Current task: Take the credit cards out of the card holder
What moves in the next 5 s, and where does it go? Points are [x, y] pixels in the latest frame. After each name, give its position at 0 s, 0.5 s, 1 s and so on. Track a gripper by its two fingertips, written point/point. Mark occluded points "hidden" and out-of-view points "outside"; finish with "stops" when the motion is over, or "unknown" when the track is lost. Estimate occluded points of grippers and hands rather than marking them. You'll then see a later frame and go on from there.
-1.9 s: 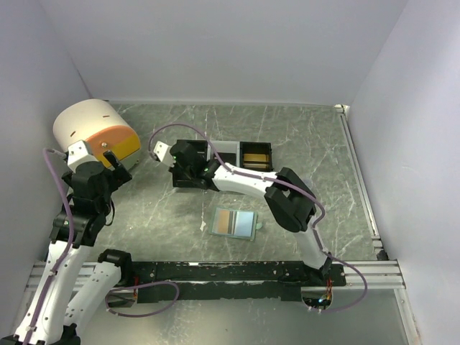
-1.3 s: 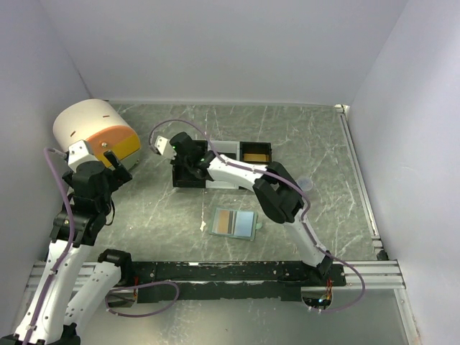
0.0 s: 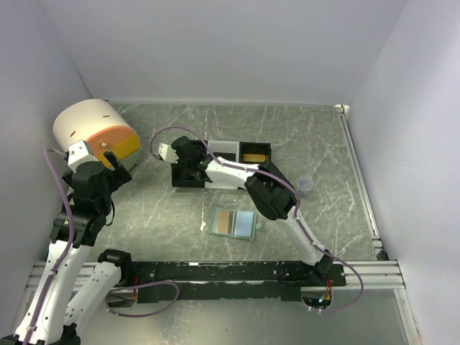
robot's right gripper: [192, 159]/[194, 149] [189, 163]/[194, 149] [197, 148]/[215, 135] [228, 171]/[248, 169] [227, 207]/[242, 206] [225, 215]/[241, 214] [218, 215]/[233, 213] [217, 214]/[225, 213] [218, 217]/[237, 213] [214, 217]/[236, 213] [214, 217]/[232, 215]

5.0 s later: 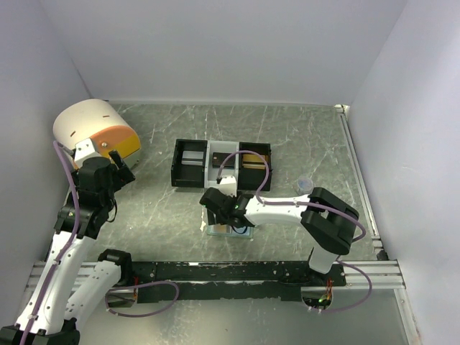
robot's left gripper: [99, 180]/[124, 167] [99, 180]/[125, 167] [106, 179]/[132, 168] [158, 195]/[173, 191] [196, 226]/[202, 225] [206, 233]/[211, 233] [202, 229]/[208, 228] [201, 232]/[205, 231] [201, 228]/[210, 226] [208, 231]/[215, 229] [215, 229]/[221, 229]
robot's right gripper: [213, 217]/[232, 215] [213, 218]/[229, 216] [211, 219]/[225, 217] [209, 219]/[222, 218] [208, 219]/[221, 219] [207, 219]/[220, 219] [207, 219]/[220, 218] [207, 219]/[220, 219] [208, 218]/[220, 218] [208, 218]/[220, 219] [208, 215]/[225, 216]

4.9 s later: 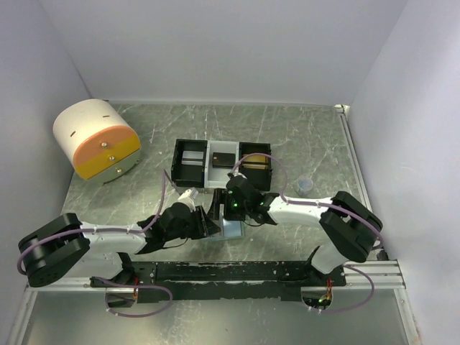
robot's left gripper: [215, 230]/[220, 229] [224, 227]/[232, 227] [226, 227]/[236, 228] [214, 223]/[227, 223] [221, 226]/[233, 226] [223, 225]/[235, 225] [219, 227]/[231, 226] [221, 226]/[233, 225] [218, 226]/[231, 225] [218, 227]/[230, 226] [219, 228]/[228, 227]
robot's right gripper: [207, 216]/[224, 217] [226, 200]/[245, 203] [233, 207]/[245, 209] [231, 216]/[237, 217] [235, 224]/[240, 224] [235, 223]/[240, 224] [235, 223]/[240, 224] [235, 223]/[240, 224] [231, 218]/[236, 218] [234, 222]/[238, 223] [231, 221]/[235, 222]

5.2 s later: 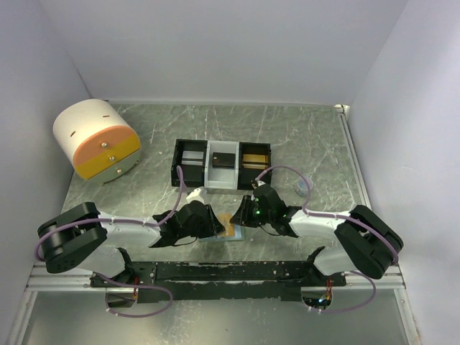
gold credit card: [226, 225] [225, 225] [225, 224] [225, 224] [224, 224] [221, 223] [214, 222] [211, 220] [209, 214] [211, 212] [216, 211]
robot's left gripper: [219, 229]/[224, 228] [221, 228]/[221, 228] [221, 227]/[221, 227] [221, 228]/[223, 228] [224, 228]/[225, 228] [220, 226]/[220, 226] [212, 227]/[212, 227] [208, 225]/[208, 225] [206, 219]/[206, 219] [208, 220]/[208, 220] [211, 217]/[211, 217]
robot's right gripper: [231, 221]/[236, 222] [232, 221]/[237, 222] [228, 219]/[233, 219] [228, 223]/[233, 224] [228, 223]/[233, 224] [231, 224]/[237, 224] [224, 221]/[229, 221] [227, 221]/[233, 221] [232, 210]/[239, 209] [228, 211]/[233, 210] [222, 216]/[224, 215]

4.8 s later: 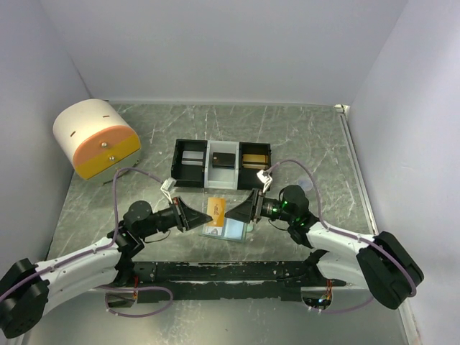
gold credit card: [216, 211] [217, 211] [218, 211] [217, 211] [219, 208] [227, 198] [230, 185] [242, 166] hidden hidden hidden
robot's left gripper: [211, 218]/[211, 218] [212, 218]/[212, 218] [212, 217]/[212, 217] [212, 217]/[212, 217] [209, 218]/[212, 219] [184, 200]/[202, 201] [149, 180]/[175, 181] [133, 178]/[158, 176] [129, 178]/[155, 175] stops
robot's right gripper: [225, 214]/[229, 213] [220, 214]/[220, 213] [217, 214]/[217, 214] [217, 213]/[218, 213] [218, 210]/[218, 210] [226, 202]/[227, 202] [234, 183]/[235, 182] [243, 173]/[244, 172] [256, 158]/[257, 157] [256, 163]/[256, 162] [255, 157]/[256, 156]

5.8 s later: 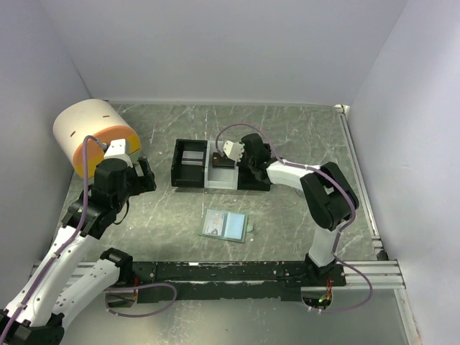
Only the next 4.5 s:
robot's right gripper: [255, 155]/[255, 154] [254, 161]/[257, 153] [252, 166]/[258, 153] [247, 158]/[256, 152] [246, 173]/[249, 173] [244, 169]/[247, 170] [247, 168]/[250, 168] [244, 165]/[250, 165] [228, 180]/[243, 179] [213, 208]/[234, 206]

